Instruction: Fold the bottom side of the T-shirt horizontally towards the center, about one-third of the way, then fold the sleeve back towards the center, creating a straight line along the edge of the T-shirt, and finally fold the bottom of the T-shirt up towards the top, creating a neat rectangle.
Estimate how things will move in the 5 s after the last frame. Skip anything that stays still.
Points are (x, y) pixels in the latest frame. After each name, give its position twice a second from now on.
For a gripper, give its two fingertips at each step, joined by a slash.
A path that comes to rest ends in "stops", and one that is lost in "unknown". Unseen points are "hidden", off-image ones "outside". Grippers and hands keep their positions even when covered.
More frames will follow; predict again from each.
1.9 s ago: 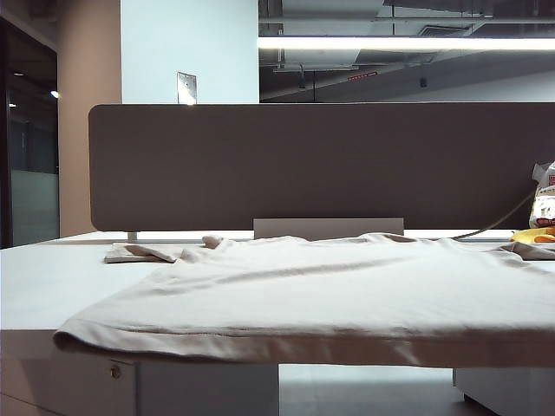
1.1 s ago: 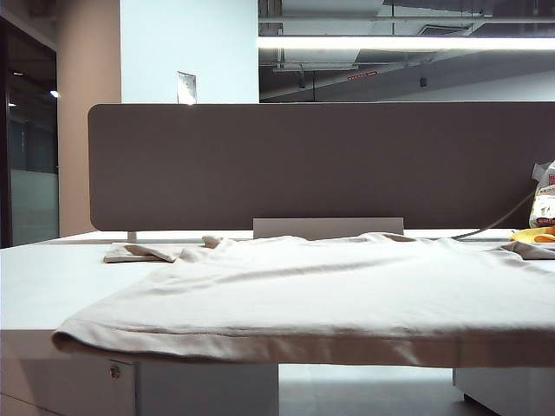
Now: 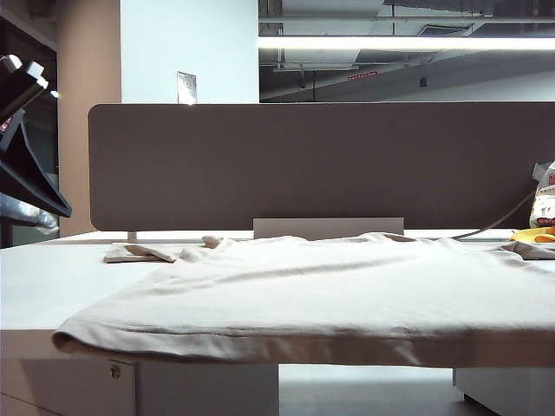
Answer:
beige T-shirt: (347, 302) (347, 302) (347, 302) (347, 302) (347, 302) (347, 302) (347, 302) (348, 301) (347, 296) (334, 270) (335, 259)
robot's left gripper: (52, 220)/(66, 211) (54, 256)/(81, 237) (57, 319)/(97, 287) (46, 336)/(97, 296) (58, 351)/(109, 307) (63, 348)/(114, 303) (85, 329)/(97, 318) (107, 305)/(109, 304) (128, 269)/(129, 268) (142, 223)/(143, 221) (158, 210)/(159, 209)

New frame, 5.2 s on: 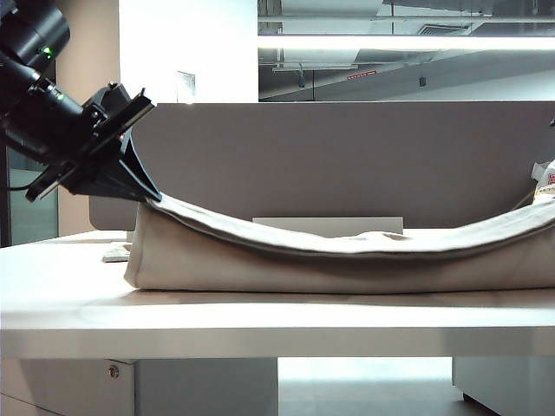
beige T-shirt: (336, 256) (342, 246) (343, 256) (340, 262) (340, 262) (344, 262) (346, 263) stops
robot's left gripper: (158, 199)/(159, 198) (157, 206)/(158, 205) (152, 216)/(176, 205) (125, 258)/(174, 237) (133, 279)/(179, 257) (158, 286)/(194, 268) (156, 286)/(188, 272) (155, 286)/(188, 272) (156, 287)/(189, 272) (163, 287)/(182, 279) (170, 287)/(172, 287)
robot's right gripper: outside (529, 188)/(531, 190) (509, 188)/(538, 210) (530, 223)/outside (530, 245)/outside (538, 267)/outside (534, 249)/outside (553, 241)/outside outside outside outside

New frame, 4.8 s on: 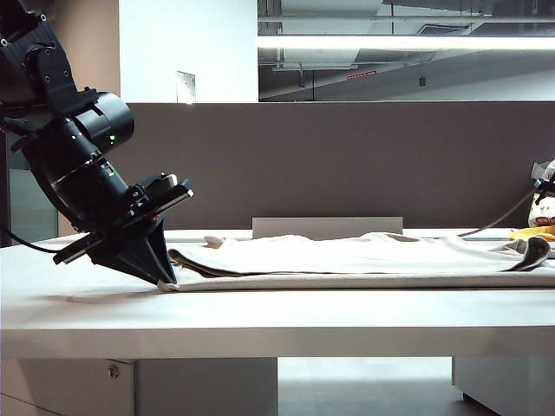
beige T-shirt: (348, 263) (349, 264) (346, 270) (339, 277) (334, 284) (325, 293) stops
robot's left gripper: (169, 288)/(173, 286) (165, 290)/(167, 290) (148, 268)/(149, 267) (109, 290)/(111, 289) (88, 290)/(90, 289) (64, 311)/(98, 296) (66, 261)/(136, 239) (77, 212)/(139, 196) (34, 230)/(94, 211) (51, 246)/(106, 229) (59, 266)/(109, 252)
robot's right gripper: outside outside outside outside outside outside/(447, 157) outside outside outside outside outside

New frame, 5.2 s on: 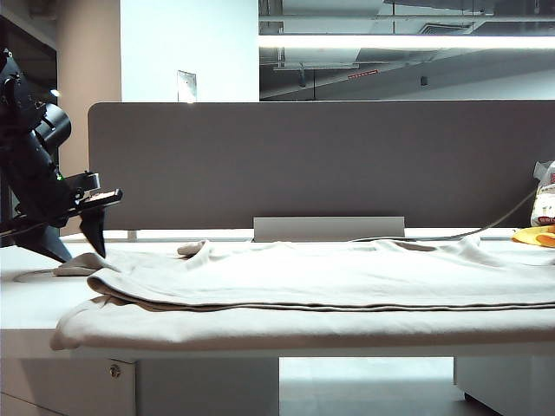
robot's left gripper: (72, 265)/(104, 257) (100, 261)/(101, 261) (199, 226)/(200, 225) (237, 216)/(238, 215) (211, 220)/(248, 202) (182, 196)/(215, 182) (129, 213)/(169, 193) (101, 270)/(153, 240) (67, 308)/(132, 285) (55, 275)/(124, 247) (49, 278)/(127, 243)
robot's right gripper: outside outside (505, 215)/(508, 216) (403, 210)/(405, 211) (411, 195)/(447, 214) (445, 187)/(479, 202) (514, 199)/outside outside outside outside outside

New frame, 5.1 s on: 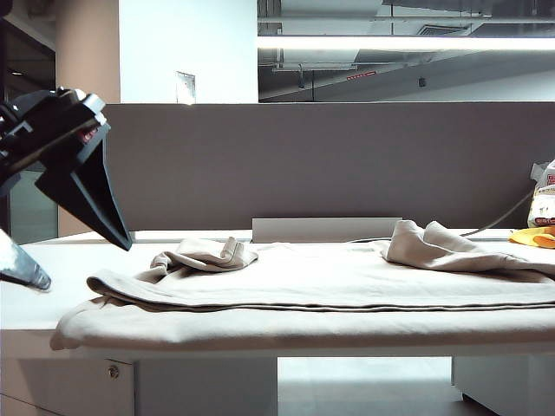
beige T-shirt: (326, 293) (326, 293) (328, 293) (330, 293) (335, 283) (335, 253) (342, 241) (339, 234) (332, 231) (336, 244) (339, 255)
robot's left gripper: (49, 279)/(127, 244) (54, 322)/(139, 284) (67, 340)/(129, 314) (98, 342)/(108, 338) (135, 299)/(137, 298) (138, 210)/(140, 210) (157, 176)/(158, 176) (167, 191)/(168, 191) (165, 191)/(167, 190) (178, 210)/(179, 209) (158, 203)/(202, 193)
robot's right gripper: outside outside outside outside outside outside (512, 163)/(514, 164) (497, 174)/(499, 175) (481, 173)/(483, 174) (480, 197)/(482, 198) (463, 176)/(501, 207)

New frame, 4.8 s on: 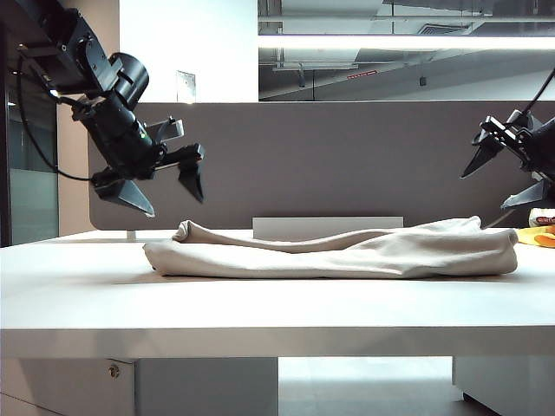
robot's left gripper: (154, 209)/(202, 200) (151, 168)/(190, 163) (129, 138)/(145, 135) (89, 104)/(100, 102) (14, 148)/(23, 145) outside outside outside outside outside outside
robot's right gripper: (462, 176)/(500, 207) (483, 170)/(487, 173) (509, 153)/(511, 153) (540, 160)/(542, 161) outside outside outside outside outside stops

